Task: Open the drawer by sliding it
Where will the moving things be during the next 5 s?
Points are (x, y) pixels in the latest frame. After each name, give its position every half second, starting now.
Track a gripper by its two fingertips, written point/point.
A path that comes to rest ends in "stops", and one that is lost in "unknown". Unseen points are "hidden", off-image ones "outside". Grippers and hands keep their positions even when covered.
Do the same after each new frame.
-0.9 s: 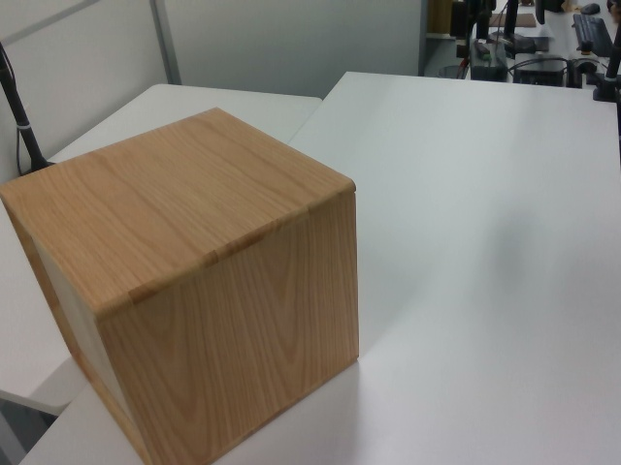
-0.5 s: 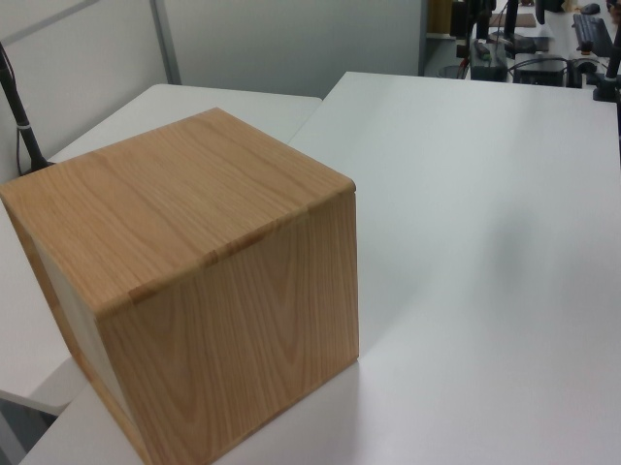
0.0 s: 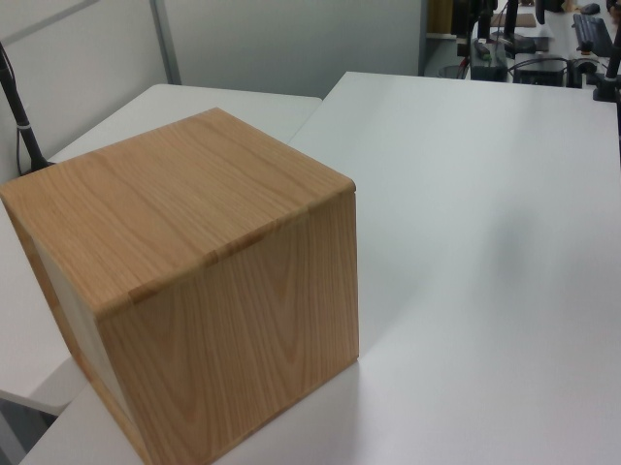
gripper: (483, 39)/(464, 56) (482, 43)/(464, 60) (471, 58)/(452, 66) (417, 89)/(390, 81) (365, 134)/(332, 122) (323, 179)/(286, 165) (300, 177)/(274, 166) (295, 176)/(275, 166) (295, 176)/(275, 167) (299, 174)/(278, 165) (322, 162)/(303, 154)

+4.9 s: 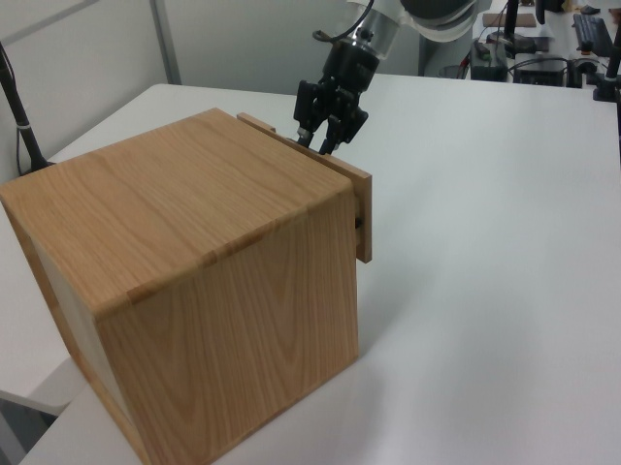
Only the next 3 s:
wooden drawer: (250, 212) (303, 187) (343, 168) (361, 160) stops
gripper: (320, 163)/(300, 155) (358, 144)/(341, 138) (397, 127)/(381, 122) (413, 122)/(398, 117) (431, 123)/(402, 115) (472, 78)/(447, 81) (487, 45)/(468, 60)

